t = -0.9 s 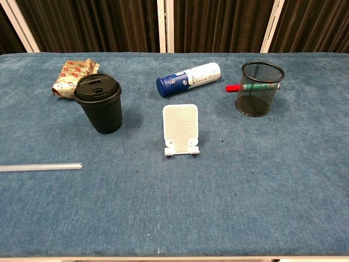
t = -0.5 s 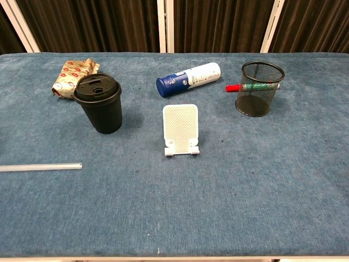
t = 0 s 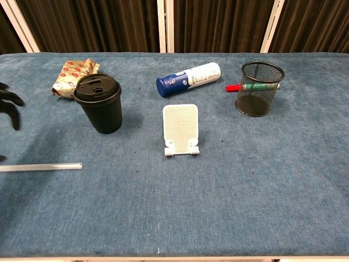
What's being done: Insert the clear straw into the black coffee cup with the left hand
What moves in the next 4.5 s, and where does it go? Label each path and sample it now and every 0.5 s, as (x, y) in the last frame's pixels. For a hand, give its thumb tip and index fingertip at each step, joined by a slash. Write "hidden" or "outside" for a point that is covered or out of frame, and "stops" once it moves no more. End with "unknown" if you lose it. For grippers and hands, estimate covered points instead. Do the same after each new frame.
clear straw: (38, 167) (38, 167) (36, 167) (30, 153) (8, 45) (57, 34) (85, 35) (88, 43) (88, 52) (91, 79)
left robot hand: (3, 158)/(16, 128) (33, 174)/(43, 154) (37, 174)/(41, 162) (33, 156)/(34, 148) (12, 45)/(7, 40) (55, 19)/(51, 16) (83, 17)/(79, 14) (88, 29)/(83, 25) (88, 42)/(84, 37) (80, 47)/(85, 31)

